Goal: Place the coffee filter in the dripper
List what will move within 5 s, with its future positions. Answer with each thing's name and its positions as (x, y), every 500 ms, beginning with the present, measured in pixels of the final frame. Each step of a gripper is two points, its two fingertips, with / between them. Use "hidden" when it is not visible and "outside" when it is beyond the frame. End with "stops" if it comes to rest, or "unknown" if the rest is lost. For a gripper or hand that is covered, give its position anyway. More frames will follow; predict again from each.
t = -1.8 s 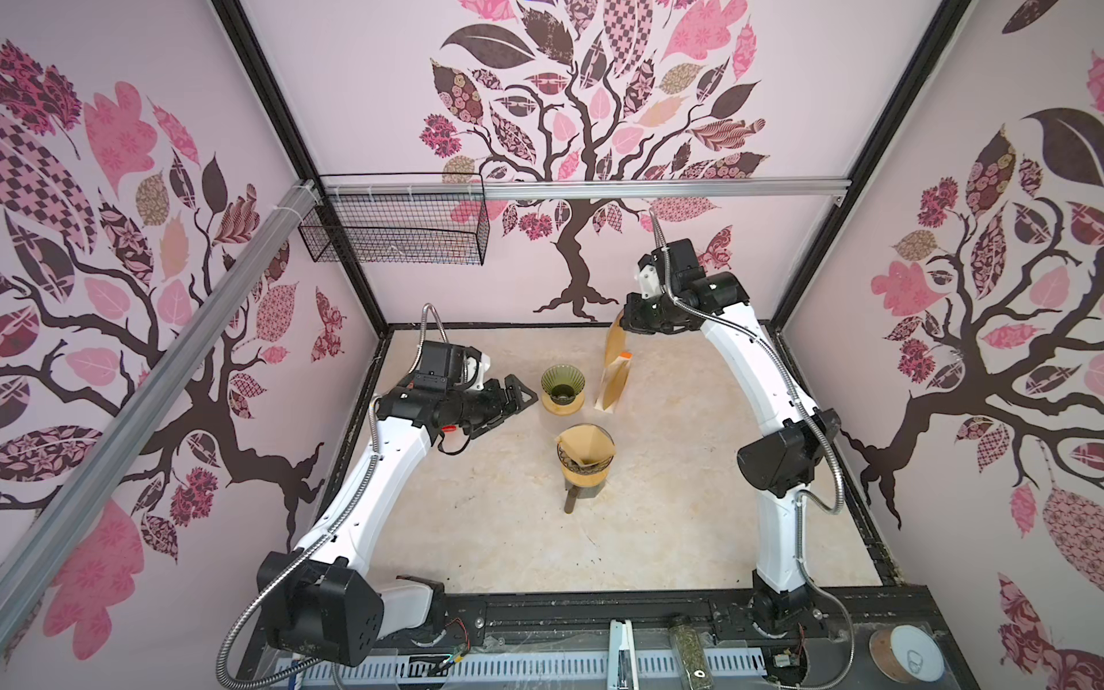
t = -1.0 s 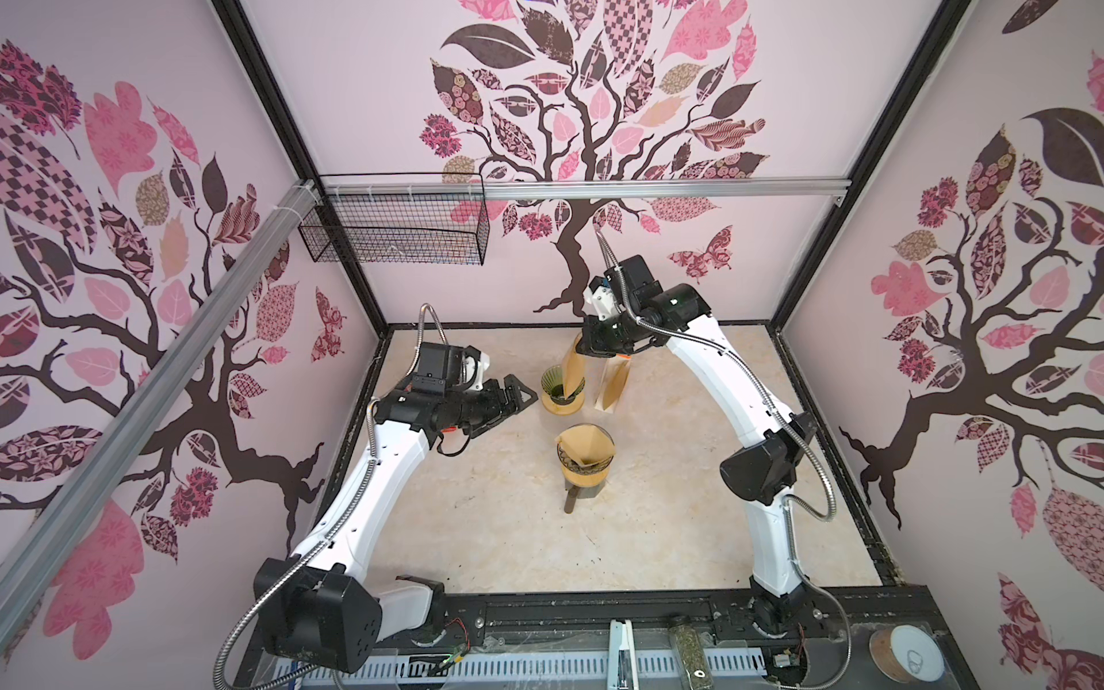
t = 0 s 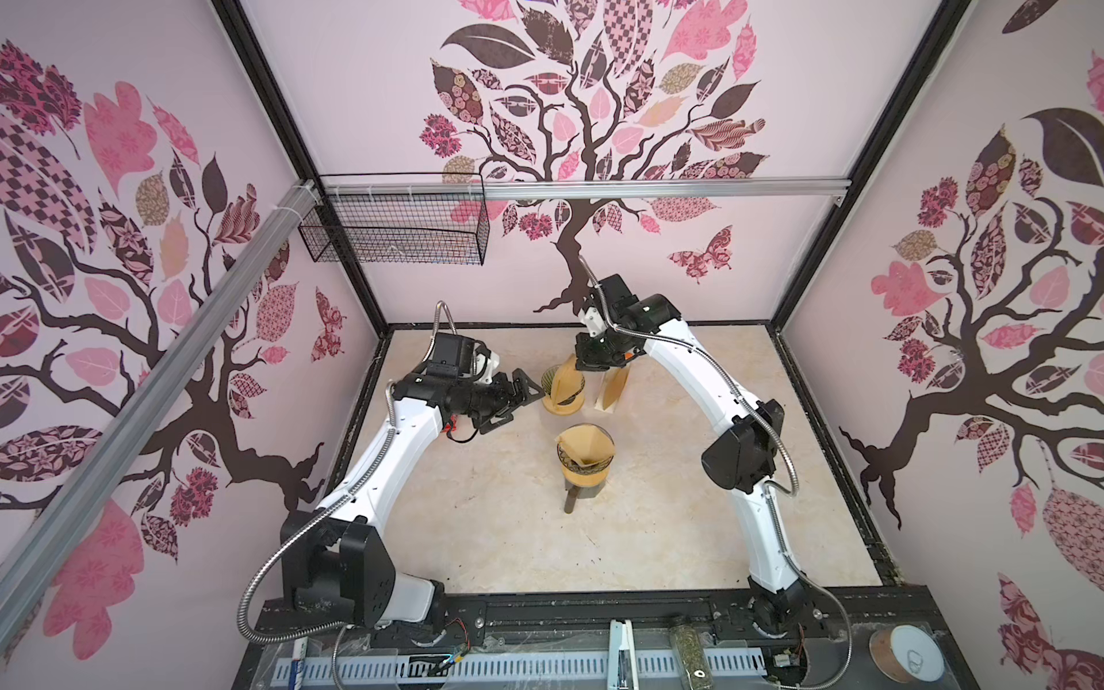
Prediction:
robot's left gripper: (513, 416)/(543, 394) (511, 415)/(542, 393) (512, 415)/(542, 392) (512, 415)/(542, 392) (511, 415)/(542, 392) (510, 415)/(540, 392) (505, 409)/(537, 386) (514, 394)/(548, 374) stops
robot's right gripper: (576, 367)/(577, 367) (578, 375)/(579, 375) (578, 380)/(579, 380) (578, 379)/(580, 379) (574, 374)/(582, 373) (572, 374)/(586, 374) (572, 374)/(592, 373) (576, 372)/(596, 372) (577, 375)/(598, 375) stops

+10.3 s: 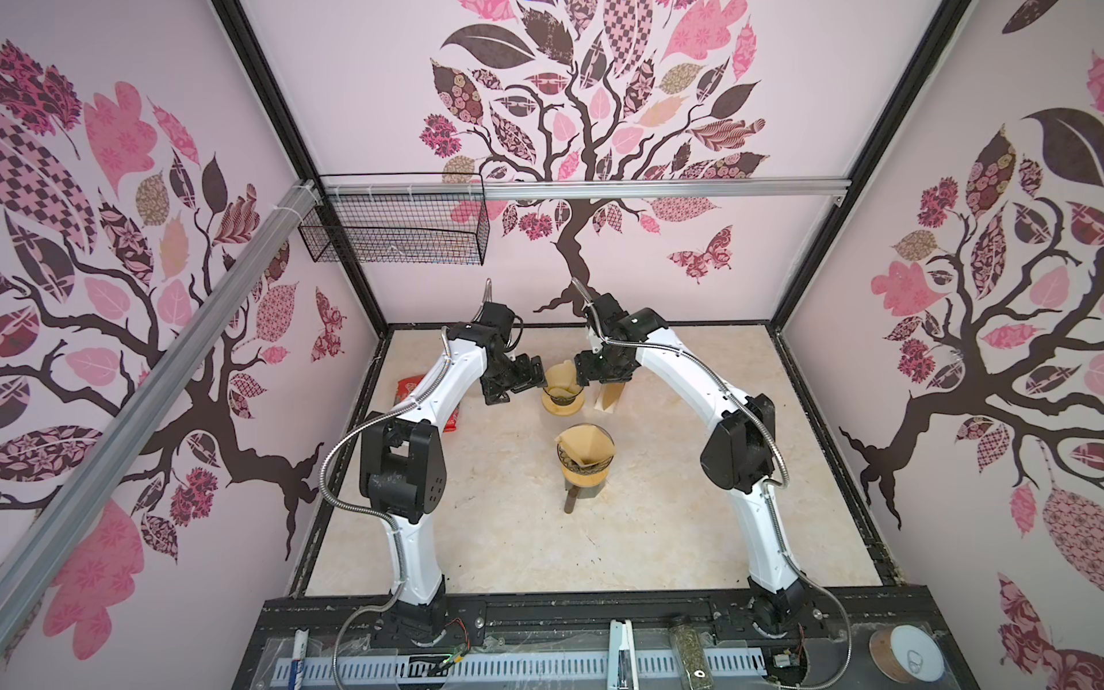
robot's left gripper: (509, 398)/(544, 384) (514, 396)/(550, 382) (519, 399)/(555, 386) (519, 404)/(555, 391) (520, 406)/(555, 394) (508, 385)/(544, 370) (493, 399)/(530, 384) (491, 399)/(530, 387) (457, 372)/(499, 357) (398, 413)/(440, 396) (408, 417)/(447, 405)
robot's right gripper: (578, 381)/(606, 378) (578, 382)/(606, 380) (578, 382)/(606, 380) (580, 381)/(608, 379) (580, 381)/(607, 379) (579, 380)/(607, 378) (572, 376)/(603, 375) (603, 325)/(644, 330) (684, 323)/(728, 337) (677, 351)/(717, 367) (676, 355)/(716, 370)

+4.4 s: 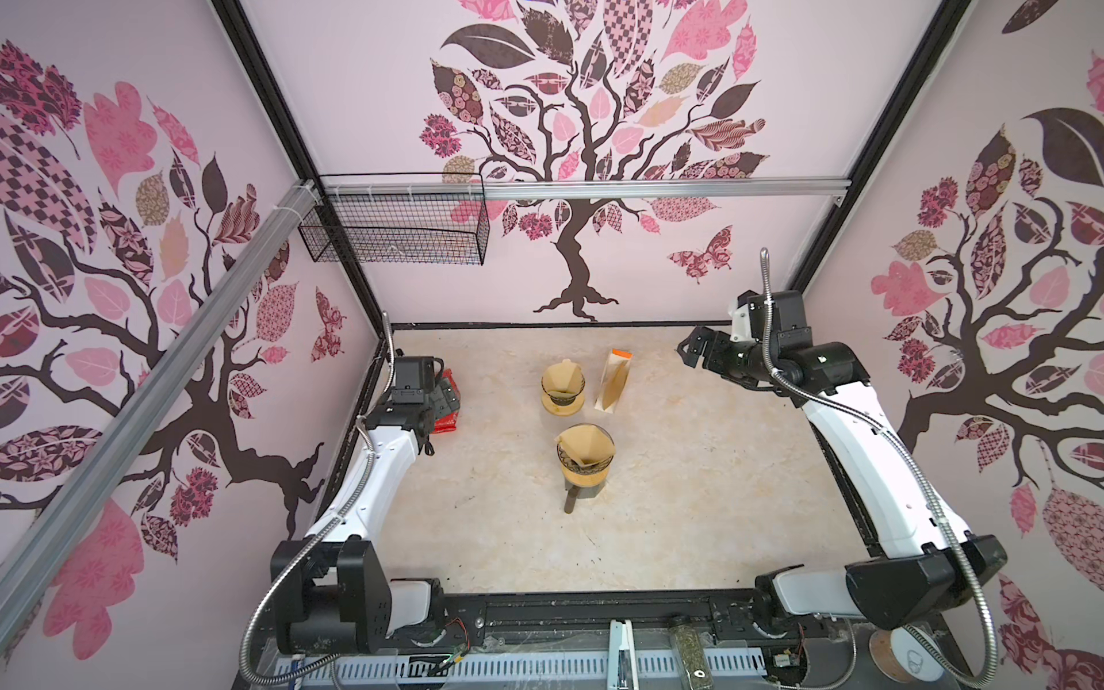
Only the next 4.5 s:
robot's left gripper: (400, 409)/(442, 391) (404, 414)/(444, 401) (419, 422)/(458, 415) (423, 415)/(463, 409) stops
robot's right gripper: (679, 348)/(719, 364) (675, 356)/(715, 371) (676, 362)/(716, 376) (704, 396)/(748, 407) (706, 408)/(749, 413) (695, 424)/(734, 423) (699, 411)/(739, 412) stops

